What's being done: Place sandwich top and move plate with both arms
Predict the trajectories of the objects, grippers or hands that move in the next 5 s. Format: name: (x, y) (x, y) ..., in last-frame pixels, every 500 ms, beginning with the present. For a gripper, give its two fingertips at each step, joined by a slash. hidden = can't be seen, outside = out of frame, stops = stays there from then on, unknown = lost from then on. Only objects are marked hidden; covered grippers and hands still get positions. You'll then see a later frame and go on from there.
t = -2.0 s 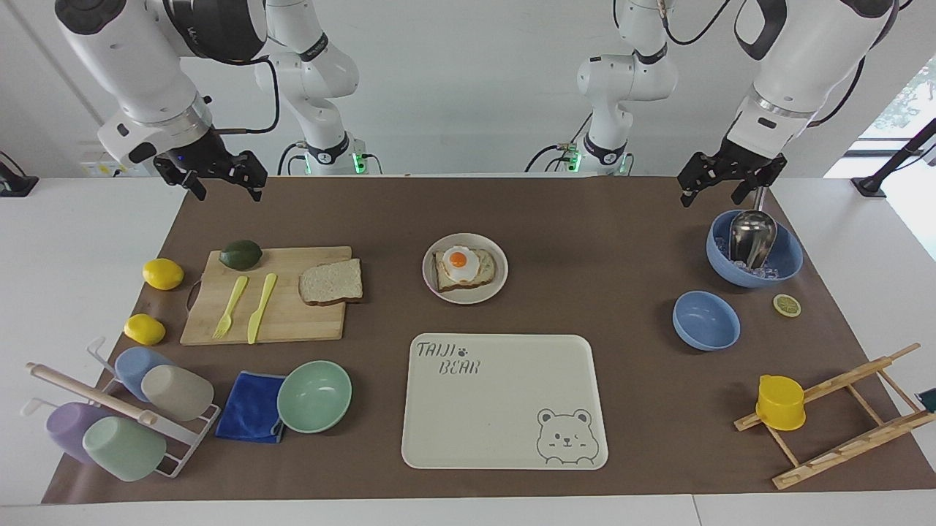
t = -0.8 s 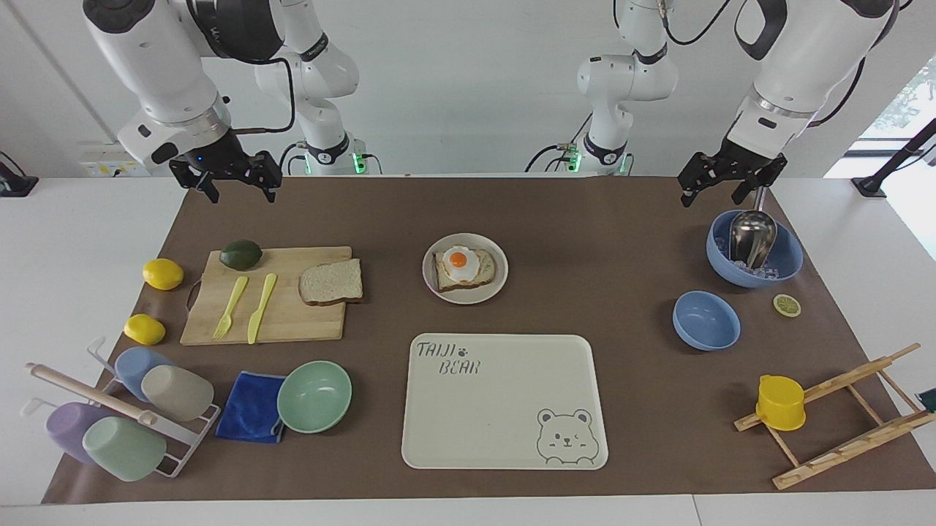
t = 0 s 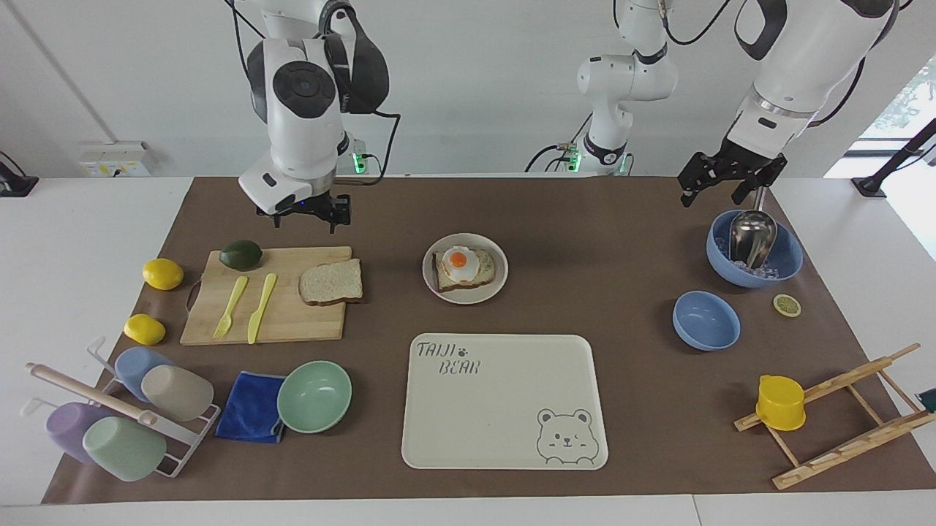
plain bread slice: (331, 282) (331, 282) (331, 282) (331, 282) (331, 282) (325, 283) (336, 268) (362, 246) (407, 249) (442, 267) (456, 262)
robot's right gripper: (279, 223)/(329, 229) (327, 244)/(370, 254) (338, 258)/(376, 269) (336, 267)/(372, 277) (334, 269)/(363, 276) (337, 272)/(352, 276) (343, 255)/(348, 257) (369, 226)/(373, 227) (420, 227)/(424, 229) (451, 250)/(455, 251) (464, 242)/(468, 243)

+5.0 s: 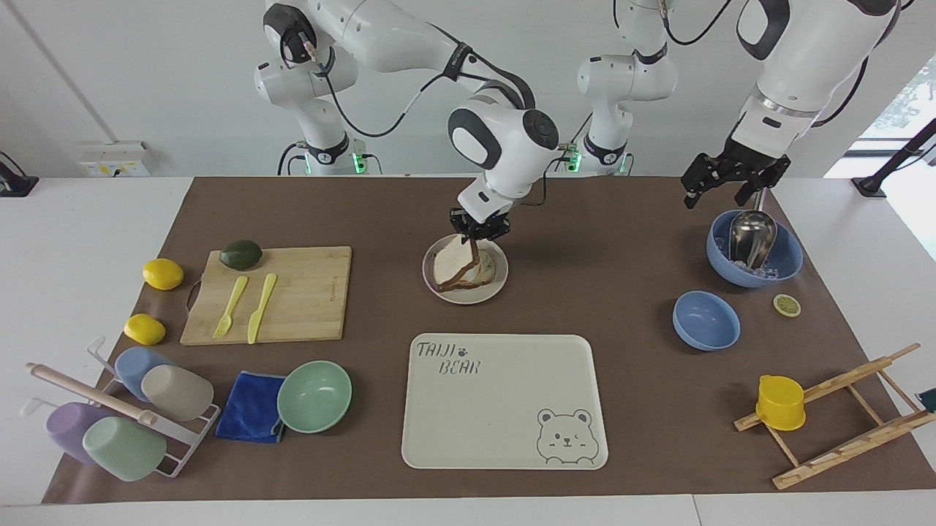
robot's left gripper: (693, 205)/(739, 202) (699, 209)/(745, 205) (698, 209)/(745, 206) (700, 210)/(746, 206) (670, 229)/(712, 228) (581, 268)/(620, 267) (535, 267)/(572, 268) (514, 259)/(549, 261) (505, 257)/(539, 258) (502, 263)/(532, 262) (498, 260)/(523, 259)
robot's right gripper: (464, 242)/(468, 243) (470, 246)/(474, 247) (472, 245)/(498, 247) (452, 246)/(490, 251) (326, 216)/(376, 223) (219, 192)/(274, 198) (202, 211)/(256, 214) (212, 213)/(264, 216) (214, 208)/(266, 210) (219, 210)/(269, 212) (209, 212)/(260, 213)

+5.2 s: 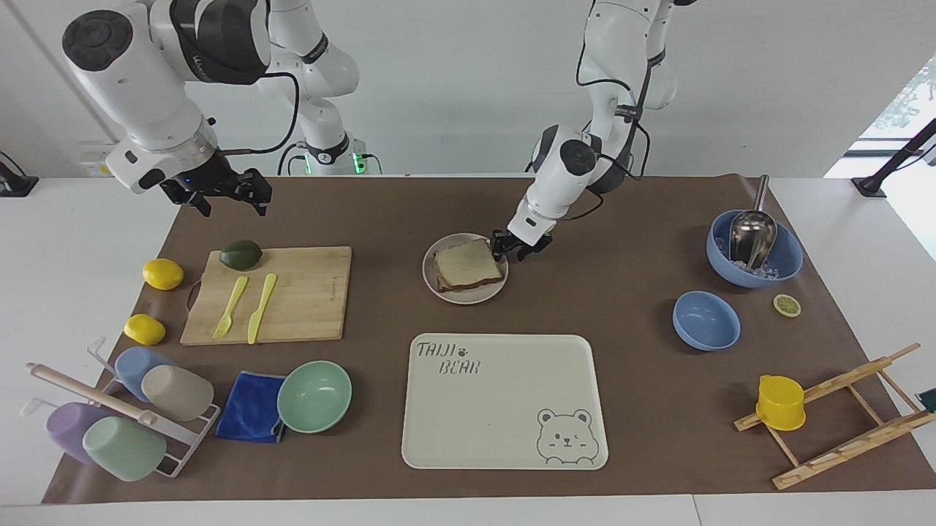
plain bread slice: (468, 264) (468, 264) (468, 264) (467, 263) (487, 275) (504, 316) (517, 362) (519, 382) stops
round white plate: (465, 269) (465, 269) (465, 269) (464, 268) (484, 279) (499, 318) (509, 364) (513, 385) stops
bread slice with fried egg: (465, 269) (465, 269) (465, 269) (463, 268) (482, 280) (497, 320) (508, 365) (511, 386) stops
robot's left gripper: (496, 259)/(517, 258) (497, 258)/(508, 257) (496, 259)/(503, 258) (499, 260)/(500, 260) (519, 264)/(520, 263) (545, 293)/(546, 293) (549, 343)/(551, 343) (551, 361)/(552, 360) (551, 361)/(552, 360) (548, 364)/(566, 356) (592, 359)/(621, 344)

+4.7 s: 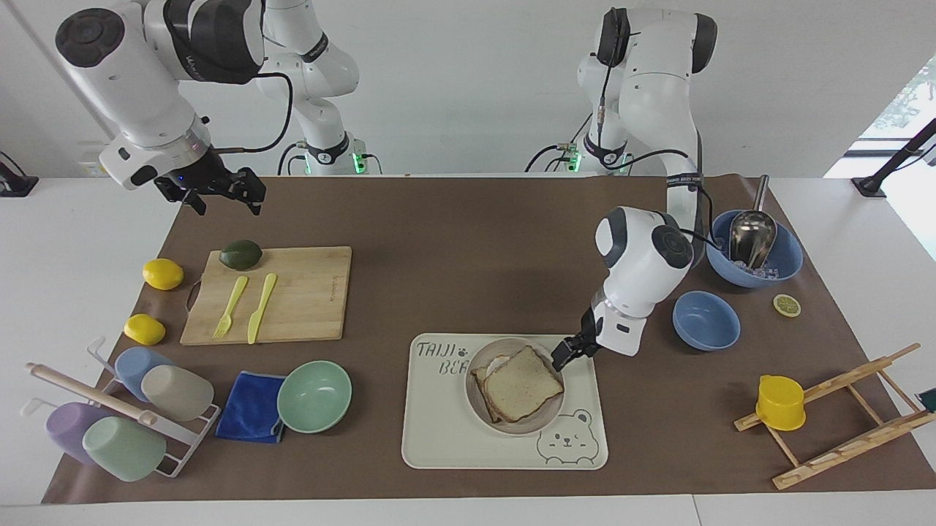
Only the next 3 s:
robot's left gripper: (560, 368)/(588, 354) (626, 338)/(658, 322) (658, 277)/(699, 265) (681, 193)/(726, 189) (664, 192)/(711, 191) (672, 204)/(720, 203) (675, 202)/(723, 200)

